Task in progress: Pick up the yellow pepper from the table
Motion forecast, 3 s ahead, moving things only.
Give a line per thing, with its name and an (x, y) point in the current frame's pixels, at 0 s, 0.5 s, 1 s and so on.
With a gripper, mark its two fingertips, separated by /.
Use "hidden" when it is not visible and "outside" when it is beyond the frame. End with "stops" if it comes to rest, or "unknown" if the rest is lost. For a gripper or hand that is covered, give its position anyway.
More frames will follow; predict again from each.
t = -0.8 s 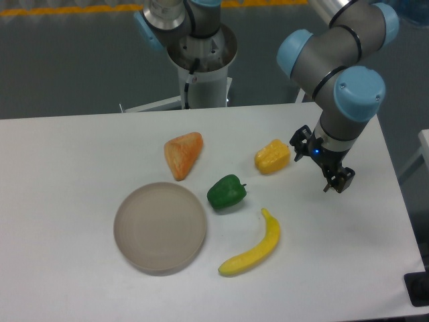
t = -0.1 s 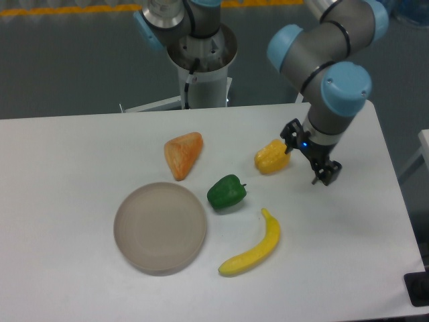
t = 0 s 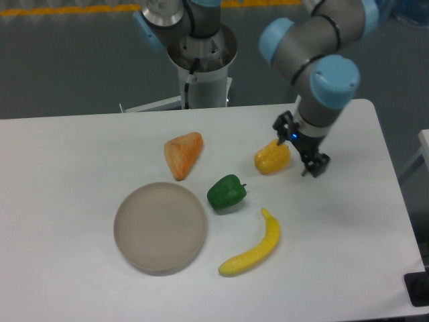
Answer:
yellow pepper: (272, 157) (272, 157) (272, 157) (274, 156) (275, 156) (285, 158) (303, 163)
gripper: (306, 172)/(282, 144) (277, 156)/(259, 129) (277, 161)/(259, 135) (276, 166)/(259, 141) (271, 163)/(264, 151) (287, 150)/(283, 146) (308, 157)/(306, 155)

